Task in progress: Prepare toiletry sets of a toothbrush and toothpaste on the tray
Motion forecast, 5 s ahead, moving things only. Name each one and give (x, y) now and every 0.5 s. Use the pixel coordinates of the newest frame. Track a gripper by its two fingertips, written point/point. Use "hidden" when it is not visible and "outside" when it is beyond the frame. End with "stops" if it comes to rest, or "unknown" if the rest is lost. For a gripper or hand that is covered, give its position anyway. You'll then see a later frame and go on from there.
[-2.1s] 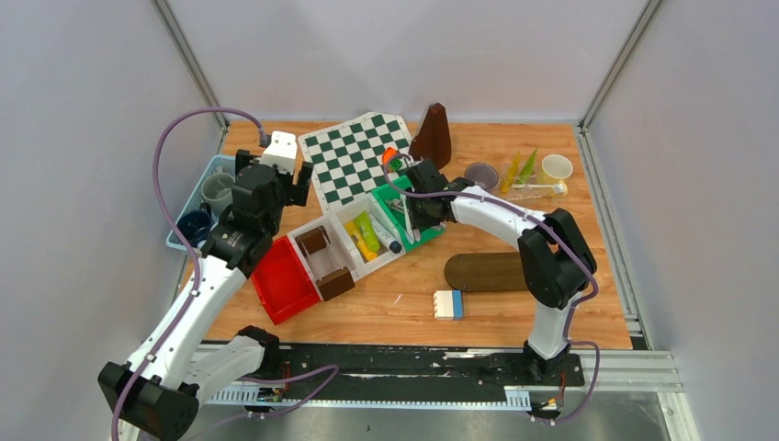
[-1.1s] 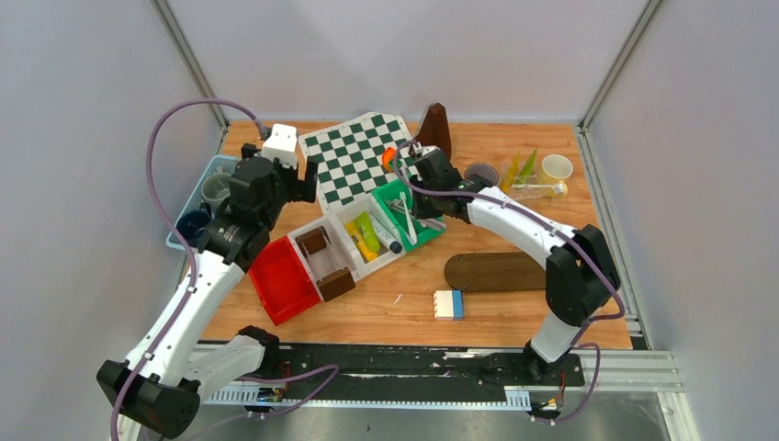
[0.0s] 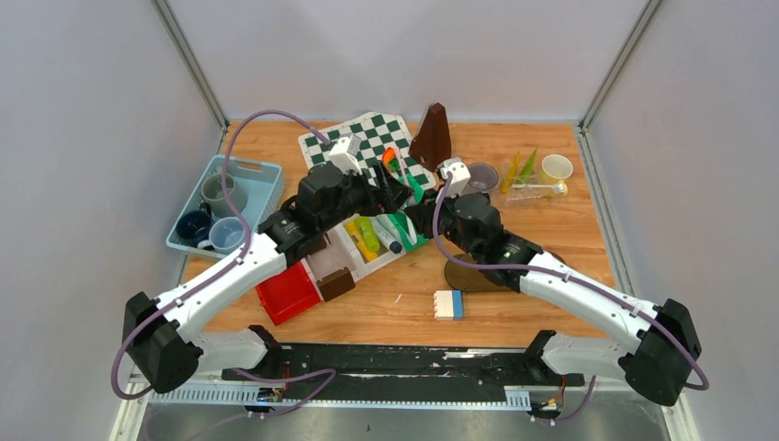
robot's left gripper: (387, 191)/(413, 190) (406, 203)/(414, 202) (399, 200)/(399, 200) (404, 216)/(404, 216) (414, 241)/(414, 241) (410, 252)/(410, 252) (406, 256)/(406, 256) (405, 251)/(404, 262) (384, 201)/(392, 241) (288, 155)/(325, 177) (261, 165)/(300, 178)
robot's right gripper: (407, 208)/(411, 206) (403, 214)/(407, 213) (400, 220)/(418, 212) (427, 212)/(453, 198) (453, 231)/(474, 204) (440, 246)/(447, 222) (434, 248)/(437, 231) (435, 249)/(435, 246) (458, 233)/(459, 231) (499, 202)/(501, 200) (515, 183)/(517, 182)

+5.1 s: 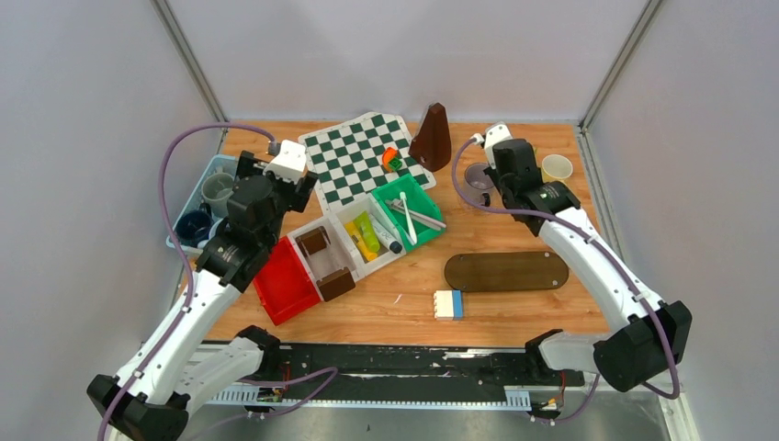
robot's left gripper: (256, 164)/(296, 177) (252, 163)/(293, 175) (252, 163)/(293, 175) (252, 163)/(293, 175) (252, 163)/(293, 175) (252, 163)/(293, 175) (253, 163)/(293, 175) (253, 163)/(294, 175) (255, 164)/(295, 176) (258, 181)/(298, 184) (217, 208)/(249, 198)
robot's right gripper: (517, 181)/(519, 179) (517, 183)/(520, 182) (519, 182)/(522, 182) (518, 186)/(521, 185) (516, 188)/(518, 187) (516, 190)/(518, 189) (511, 193)/(525, 189) (505, 181)/(540, 175) (516, 168)/(560, 175) (501, 192)/(540, 198) (499, 214)/(536, 218)

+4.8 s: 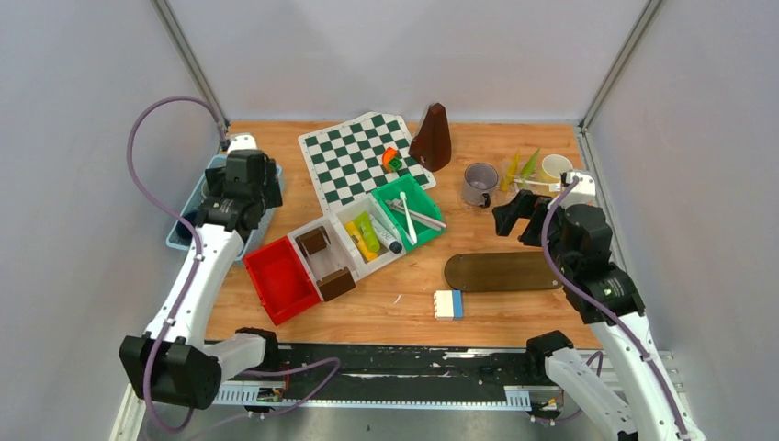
light blue mug: hidden (226, 236) (226, 236) (228, 233) (247, 213) (302, 199) (349, 195) (384, 188) (414, 182) (417, 184) (421, 181)
robot's left gripper: (228, 201)/(265, 194) (221, 219)/(243, 210) (240, 231)/(250, 227) (247, 225)/(247, 225) (250, 195)/(250, 195) (304, 187)/(304, 187) (359, 184)/(359, 184) (399, 176)/(399, 176) (411, 168)/(411, 168) (416, 171)/(416, 171) (419, 171)/(419, 171)
robot's right gripper: (496, 208)/(533, 213) (500, 218)/(538, 220) (501, 217)/(539, 219) (500, 218)/(539, 220) (497, 217)/(536, 218) (465, 221)/(499, 216) (420, 226)/(449, 214) (403, 234)/(429, 219) (410, 215)/(442, 203) (405, 211)/(438, 200) (407, 193)/(440, 192)

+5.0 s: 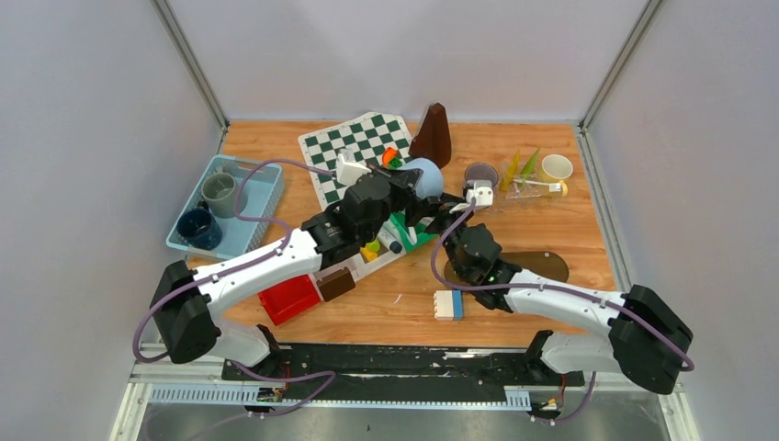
light blue mug: (421, 180) (415, 173) (413, 177) (425, 196) (454, 206) (490, 231) (496, 248) (489, 257) stops
robot's left gripper: (419, 171)/(419, 171) (421, 166)/(421, 166) (425, 178)/(427, 171) (418, 171)/(420, 150) (371, 172)/(393, 158) (288, 165)/(332, 169) (273, 179)/(314, 188) (263, 177)/(305, 185) (258, 177)/(300, 184) stops
robot's right gripper: (407, 192)/(440, 192) (420, 188)/(428, 189) (430, 191)/(433, 191) (442, 198)/(445, 198) (485, 196)/(488, 196) (516, 223)/(520, 223) (517, 244)/(520, 243) (510, 248)/(513, 247) (498, 251)/(511, 249) (475, 234)/(495, 232) (466, 242)/(482, 244)

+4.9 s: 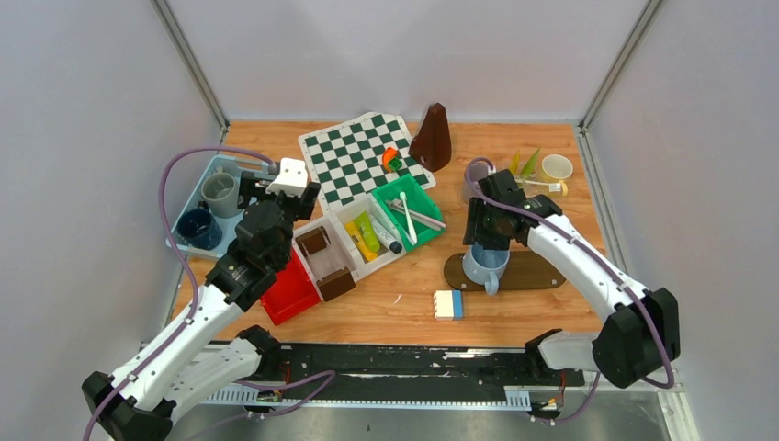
light blue mug: (486, 262) (493, 259) (536, 258) (549, 259) stops
robot's left gripper: (255, 176)/(297, 182) (253, 177)/(295, 183) (246, 177)/(288, 181) (239, 177)/(282, 180) (238, 177)/(281, 179) (237, 177)/(279, 179) (235, 178)/(278, 179) (245, 172)/(285, 176) (199, 177)/(236, 175) (200, 175)/(231, 179) (208, 186)/(228, 189)
robot's right gripper: (466, 241)/(483, 244) (479, 242)/(481, 242) (524, 237)/(525, 237) (539, 238)/(541, 239) (537, 241)/(541, 243) (527, 222)/(555, 235) (529, 200)/(565, 219) (526, 215)/(563, 227) (532, 234)/(570, 241) stops

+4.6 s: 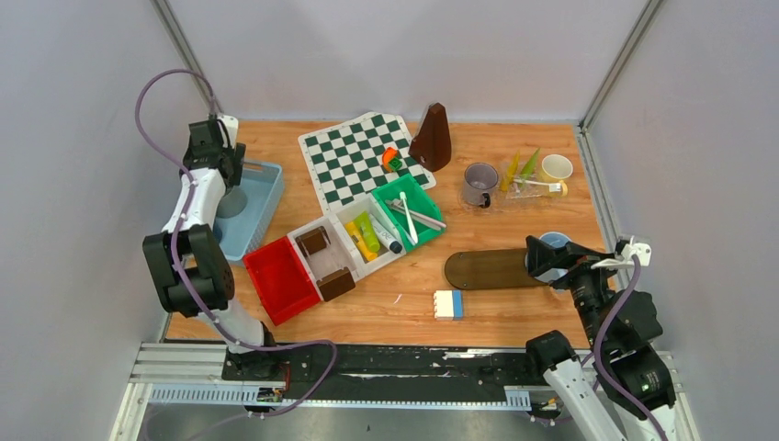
grey-green mug: (226, 197) (226, 197) (227, 197) (228, 195) (228, 195) (228, 195) (228, 195) (228, 187) (255, 174) (320, 176) (374, 203)
robot's left gripper: (198, 173)/(227, 177) (207, 186)/(226, 189) (218, 187)/(234, 187) (234, 175)/(249, 172) (205, 181)/(223, 179) (199, 194)/(213, 190) (210, 198)/(212, 197) (211, 196)/(213, 196) (219, 172)/(221, 171) (294, 163)/(296, 164) (360, 185)/(362, 186)
robot's right gripper: (530, 236)/(568, 241) (526, 234)/(564, 239) (525, 234)/(563, 239) (525, 235)/(563, 240) (525, 235)/(563, 240) (525, 235)/(563, 239) (525, 234)/(563, 239) (520, 235)/(558, 238) (498, 236)/(534, 225) (463, 222)/(492, 204) (415, 248)/(435, 213)

